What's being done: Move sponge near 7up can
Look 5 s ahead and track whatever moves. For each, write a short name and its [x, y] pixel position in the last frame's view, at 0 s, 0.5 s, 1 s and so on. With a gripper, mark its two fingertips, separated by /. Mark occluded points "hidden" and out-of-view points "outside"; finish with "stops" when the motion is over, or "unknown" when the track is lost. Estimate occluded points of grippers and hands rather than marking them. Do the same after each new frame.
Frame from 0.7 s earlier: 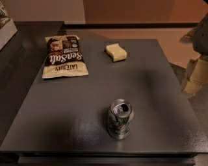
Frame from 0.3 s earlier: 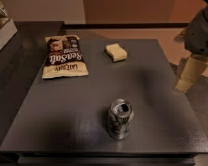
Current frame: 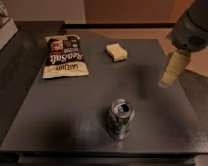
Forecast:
yellow sponge: [116, 52] [116, 52] [116, 52] [116, 52] [116, 52] [116, 52] [116, 52] [116, 51] [115, 51] [118, 49] [126, 48]
robot gripper: [163, 85]/[167, 38] [147, 73]/[160, 39] [137, 66]/[151, 40] [128, 63]/[142, 41] [120, 61]/[133, 42] [114, 61]/[125, 43] [111, 61]/[123, 45] [113, 61]/[120, 47] [115, 60]/[120, 48] [119, 59]/[124, 47] [129, 61]/[133, 47]

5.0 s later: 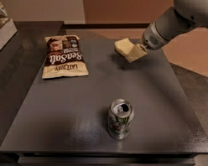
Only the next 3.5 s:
yellow sponge: [126, 48] [133, 59] [137, 71] [137, 83] [137, 94] [136, 101] [134, 102] [133, 102]
robot gripper: [129, 61]/[133, 47] [137, 72]/[141, 58] [143, 85]/[145, 70] [145, 98]/[147, 81] [146, 109]/[146, 90] [145, 117]/[144, 96] [144, 119]/[143, 96] [142, 120]/[142, 96]

